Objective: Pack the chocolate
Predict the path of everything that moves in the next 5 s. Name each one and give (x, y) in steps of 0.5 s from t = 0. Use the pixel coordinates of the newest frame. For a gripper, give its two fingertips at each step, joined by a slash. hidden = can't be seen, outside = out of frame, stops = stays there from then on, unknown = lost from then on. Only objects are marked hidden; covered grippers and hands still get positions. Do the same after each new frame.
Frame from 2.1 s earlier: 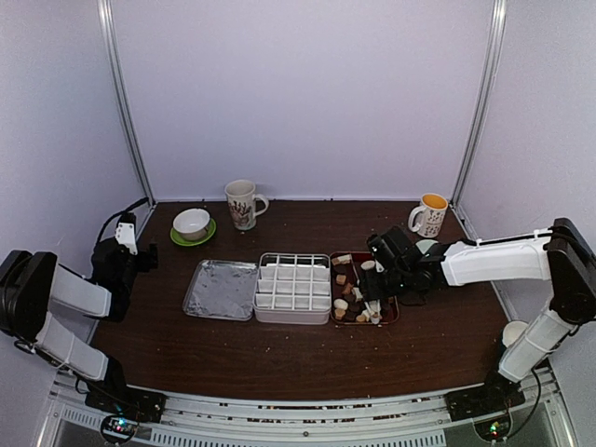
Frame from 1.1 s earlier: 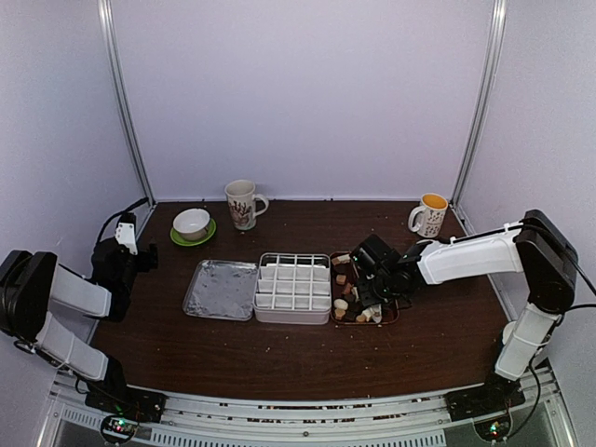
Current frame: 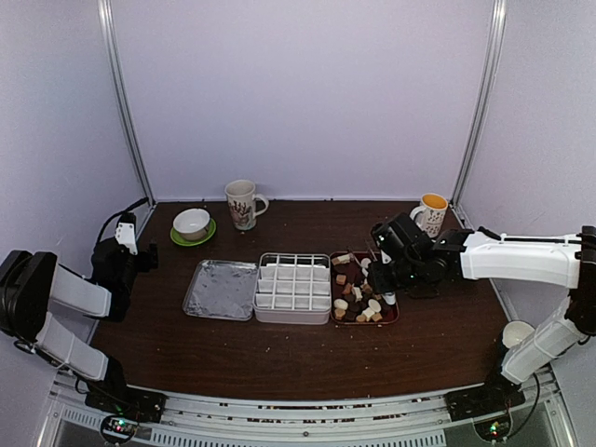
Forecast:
metal tongs with white handle: (374, 273) (376, 279) (376, 279) (376, 279) (376, 278) (371, 273) (362, 263) (352, 262) (346, 269) stops
white oval chocolate: (368, 265) (367, 264) (366, 262) (365, 261) (360, 259) (350, 253) (336, 239) (323, 238) (317, 249) stops
robot's right gripper: (368, 280)/(385, 277) (371, 288)/(386, 285) (377, 282)/(392, 280) (375, 286)/(389, 284) (372, 285)/(384, 284) (374, 274)/(385, 273) (366, 267)/(375, 266) (351, 274)/(360, 272) (347, 280)/(357, 277) stops

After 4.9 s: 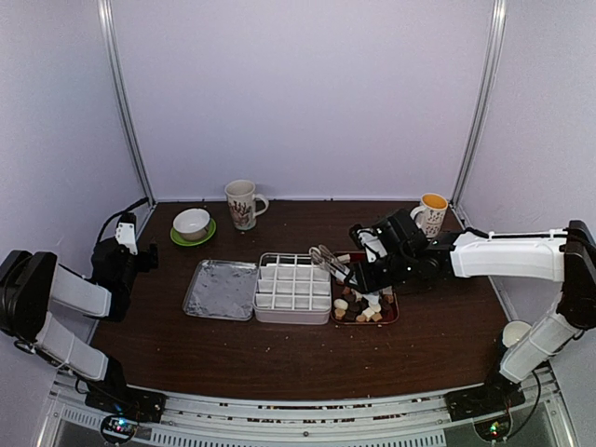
metal tongs with white handle: (345, 273) (346, 270) (350, 269) (355, 270) (367, 273) (372, 274) (376, 278) (379, 286) stops
white oval chocolate: (316, 253) (317, 249) (318, 254) (318, 265) stops
robot's right gripper: (346, 282)/(355, 280) (347, 279)/(357, 277) (348, 280)/(360, 276) (353, 279)/(366, 276) (369, 282)/(383, 278) (370, 282)/(385, 278) (374, 285)/(388, 282) (380, 297)/(395, 293) (375, 299)/(389, 296) (374, 299)/(387, 296) (374, 303)/(383, 301)

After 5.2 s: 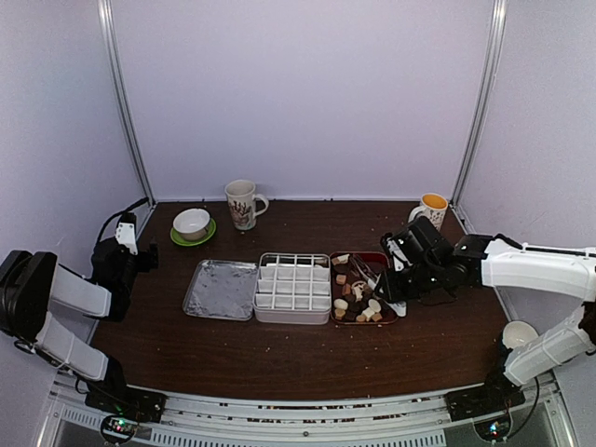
metal tongs with white handle: (377, 283) (357, 267) (340, 262) (332, 267) (330, 269) (335, 264) (358, 265) (383, 279) (386, 283) stops
dark chocolate piece: (356, 262) (330, 246) (311, 243) (304, 250) (303, 258) (304, 264) stops
robot's right gripper: (376, 292)/(386, 290) (358, 266)/(367, 264) (336, 278)/(345, 276) (330, 277)/(340, 274) (329, 277)/(342, 273) (331, 276)/(344, 272) (356, 270)/(370, 265) (385, 293)/(399, 287) (387, 291)/(401, 287) (386, 292)/(397, 289) (386, 288)/(396, 286)

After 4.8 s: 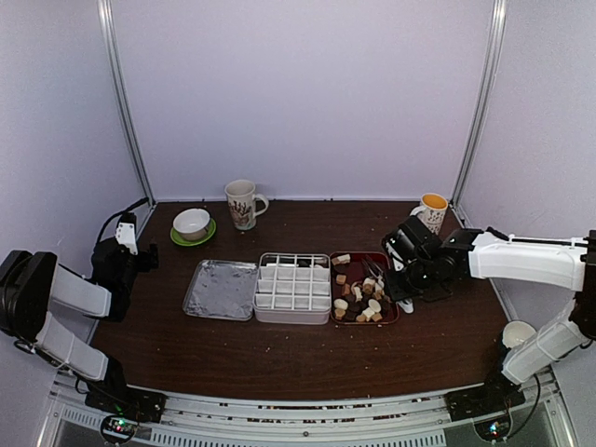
metal tongs with white handle: (387, 284) (386, 278) (363, 260) (328, 264) (317, 268) (317, 266) (338, 255) (376, 288) (384, 299) (383, 301) (375, 281)
dark chocolate piece: (369, 265) (363, 257) (332, 235) (298, 243) (288, 251) (288, 262) stops
white rectangular chocolate: (358, 293) (358, 293) (358, 293) (358, 293) (358, 293) (358, 293) (358, 293) (358, 293) (358, 293) (359, 291) (350, 266)
robot's right gripper: (386, 290)/(396, 287) (385, 286)/(395, 283) (366, 271)/(374, 269) (330, 271)/(338, 269) (320, 280)/(328, 277) (317, 275)/(329, 271) (333, 262)/(346, 258) (376, 297)/(389, 291) (386, 307)/(399, 303) (382, 307)/(395, 303) (379, 286)/(389, 283)

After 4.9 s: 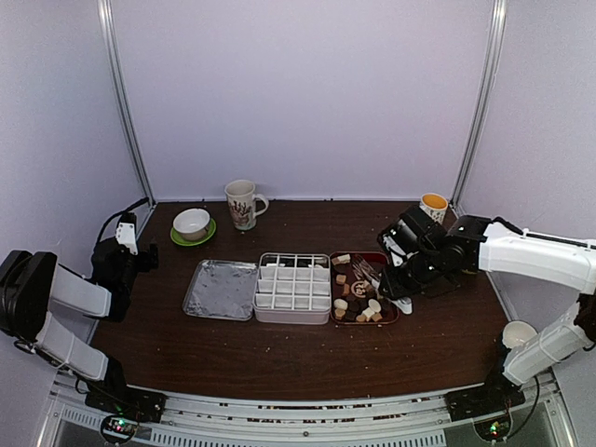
metal tongs with white handle: (382, 285) (345, 267) (322, 261) (310, 263) (297, 266) (308, 259) (321, 251) (352, 263) (385, 277) (391, 283) (393, 289)
white rectangular chocolate: (359, 270) (316, 250) (292, 245) (281, 251) (269, 256) (269, 261) stops
robot's right gripper: (381, 291)/(391, 288) (350, 270)/(359, 268) (313, 274)/(321, 271) (297, 275)/(305, 272) (297, 275)/(308, 271) (298, 271)/(309, 267) (321, 260)/(333, 255) (363, 281)/(375, 276) (386, 285)/(397, 282) (390, 291)/(402, 288) (391, 298)/(404, 293)

